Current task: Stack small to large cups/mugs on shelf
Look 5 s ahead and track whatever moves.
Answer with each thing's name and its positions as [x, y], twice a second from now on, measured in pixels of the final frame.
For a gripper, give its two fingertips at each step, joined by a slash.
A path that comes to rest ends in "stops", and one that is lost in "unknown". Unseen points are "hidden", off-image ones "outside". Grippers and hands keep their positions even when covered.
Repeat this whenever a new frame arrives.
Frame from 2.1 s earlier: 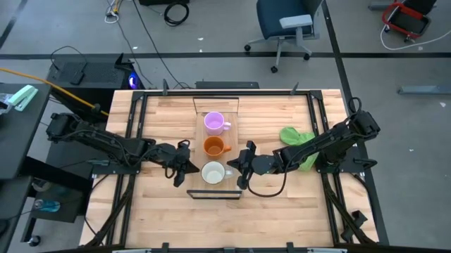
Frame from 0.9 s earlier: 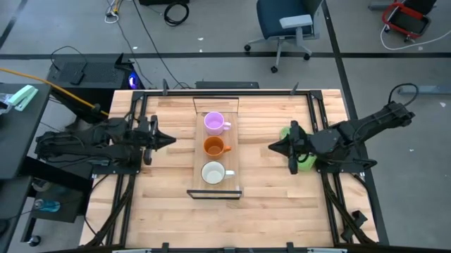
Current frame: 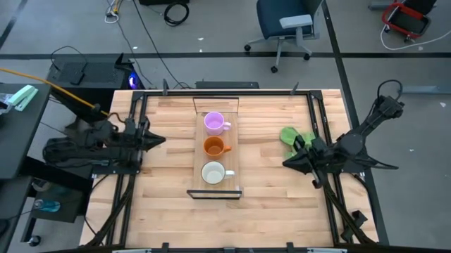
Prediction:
robot's left gripper: [167, 139]/[167, 140] [146, 130]/[146, 131] [133, 119]/[133, 120] [145, 126]/[144, 127] [155, 130]/[155, 131] [166, 129]/[166, 130] [170, 133]/[170, 134] [171, 133]/[172, 135] [174, 134]/[174, 135] stops
robot's right gripper: [283, 164]/[283, 164] [306, 144]/[306, 143] [322, 133]/[321, 132] [336, 123]/[335, 122] [330, 129]/[329, 129] [316, 144]/[316, 144] [308, 152]/[308, 152] [307, 153]/[306, 152] [294, 165]/[294, 164] [291, 168]/[291, 167] [291, 168]/[291, 167]

